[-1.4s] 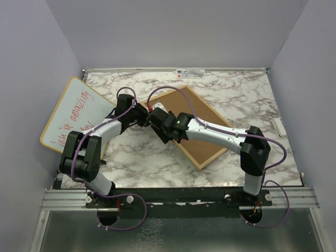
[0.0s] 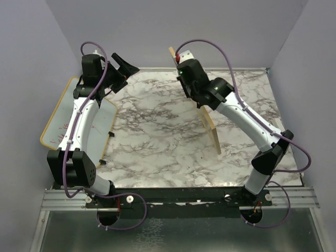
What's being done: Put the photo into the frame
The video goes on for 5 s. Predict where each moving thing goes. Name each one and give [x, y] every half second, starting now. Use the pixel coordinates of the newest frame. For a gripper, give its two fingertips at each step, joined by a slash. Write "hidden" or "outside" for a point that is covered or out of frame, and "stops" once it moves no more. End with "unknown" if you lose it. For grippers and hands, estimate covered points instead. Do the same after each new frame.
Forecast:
wooden picture frame with cat photo: [195, 102] [191, 108] [183, 116] [176, 124] [181, 124] [181, 126] [181, 127] [184, 131] [186, 133] [188, 134] [185, 132]
robot's left gripper: [127, 81]/[137, 69] [129, 91]/[140, 80] [127, 96]/[140, 88] [124, 99]/[138, 92] [132, 102]/[146, 96] [135, 106]/[150, 102] [139, 110]/[149, 109] [141, 122]/[145, 121] [142, 140]/[146, 138] [136, 130]/[145, 127] [151, 95]/[163, 93]
robot's right gripper: [189, 87]/[191, 86] [187, 88]/[189, 87] [184, 92]/[185, 92] [191, 101]/[191, 102] [196, 101]/[198, 102] [201, 97]/[207, 99] [170, 132]/[176, 131] [193, 129]/[202, 133] [203, 132]/[212, 138] [192, 160]/[201, 164] [196, 158]/[207, 163]

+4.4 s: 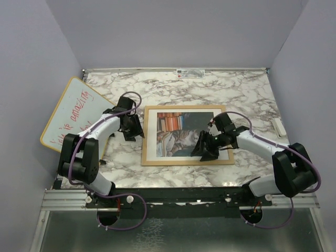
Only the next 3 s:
wooden picture frame with cat photo: [188, 135] [186, 132] [183, 126] [183, 126] stops
robot's left gripper: [136, 140]/[144, 137] [146, 99]/[158, 96] [157, 95]/[170, 95] [152, 111]/[159, 111] [146, 129]/[154, 129] [129, 109]/[147, 108] [117, 89]/[137, 84]
robot's right gripper: [192, 155]/[200, 160] [196, 162]/[206, 167] [200, 146]/[211, 150] [207, 129]/[218, 134] [205, 111]/[214, 116] [229, 94]/[244, 103] [260, 99]/[275, 113]

